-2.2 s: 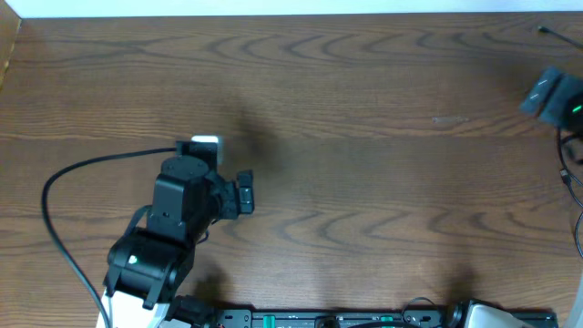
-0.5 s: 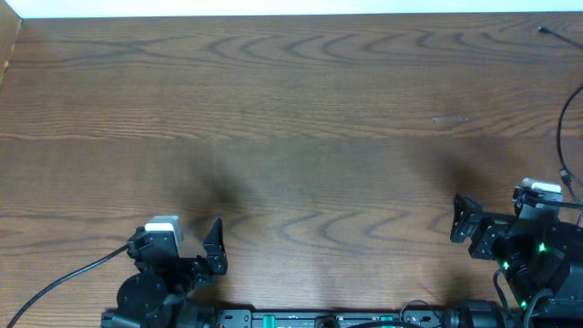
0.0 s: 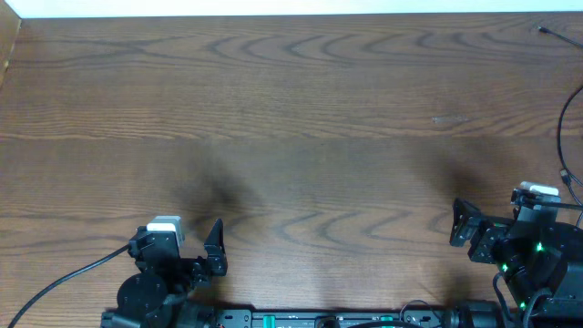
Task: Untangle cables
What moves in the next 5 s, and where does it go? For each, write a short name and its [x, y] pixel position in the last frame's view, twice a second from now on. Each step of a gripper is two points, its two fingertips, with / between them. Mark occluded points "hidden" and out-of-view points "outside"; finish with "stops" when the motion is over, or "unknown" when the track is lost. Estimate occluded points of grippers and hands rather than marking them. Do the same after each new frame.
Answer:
robot's left gripper: [169, 220]/[220, 222] [169, 220]/[220, 222] [167, 224]/[217, 225] [179, 204]/[225, 202] [183, 190]/[228, 189] [182, 187]/[227, 185] [159, 189]/[206, 181] [154, 187]/[204, 184] stops
robot's right gripper: [456, 200]/[511, 207] [453, 213]/[507, 222] [451, 222]/[505, 231] stops

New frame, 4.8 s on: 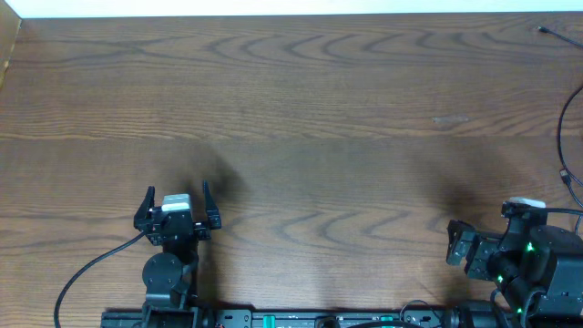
robot's right gripper: [451, 222]/[505, 231] [451, 222]/[505, 231] [467, 194]/[524, 202] [453, 187]/[506, 192] [446, 188]/[497, 192] stops

